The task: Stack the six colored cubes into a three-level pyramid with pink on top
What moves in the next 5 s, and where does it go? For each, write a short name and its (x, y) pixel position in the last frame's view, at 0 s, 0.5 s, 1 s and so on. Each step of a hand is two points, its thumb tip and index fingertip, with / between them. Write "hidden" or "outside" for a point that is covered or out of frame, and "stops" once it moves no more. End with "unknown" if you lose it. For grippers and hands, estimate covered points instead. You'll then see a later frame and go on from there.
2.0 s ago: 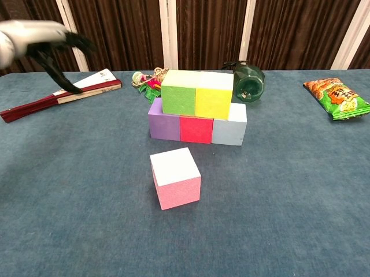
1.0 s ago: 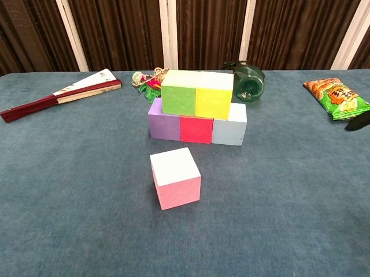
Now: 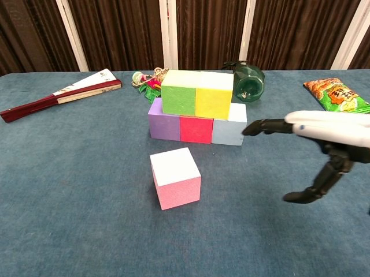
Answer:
pink cube: (176, 178) (176, 178) (176, 178) (176, 178) (176, 178) (175, 177) (178, 176) (186, 168) (207, 152) (273, 109) (283, 71)
right robot hand: (285, 198)/(243, 133) (244, 200)/(208, 135) (212, 198)/(181, 137) (185, 195)/(158, 140) (173, 190)/(151, 146) (169, 188)/(152, 154) (172, 185)/(158, 155) (181, 177)/(167, 146) (202, 160)/(186, 128) (269, 114)/(254, 83) (277, 73)/(266, 45)

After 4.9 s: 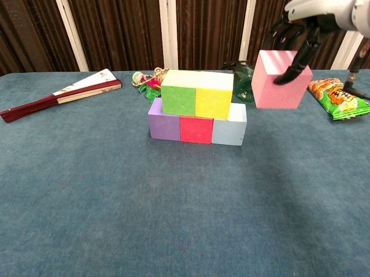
pink cube: (281, 79) (297, 21) (234, 33) (210, 40) (201, 47) (198, 55) (196, 58) (193, 59) (192, 59) (193, 59) (196, 59)
right robot hand: (276, 81)/(264, 53) (286, 20)/(279, 0) (223, 28)/(223, 6) (200, 35)/(201, 13) (190, 43)/(192, 21) (189, 52)/(189, 31) (186, 55)/(187, 34) (183, 56)/(184, 34) (183, 56)/(184, 34) (184, 56)/(184, 35) (187, 56)/(186, 35)

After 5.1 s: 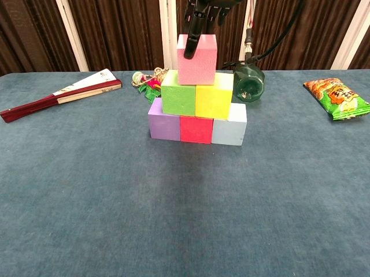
right robot hand: (188, 57)/(187, 35) (188, 54)/(187, 32) (191, 56)/(189, 34) (188, 57)/(188, 35) (190, 57)/(189, 35) (190, 58)/(189, 36) (190, 58)/(189, 35) (190, 59)/(189, 35) (189, 59)/(188, 34) (190, 51)/(189, 26) (194, 24)/(197, 0)

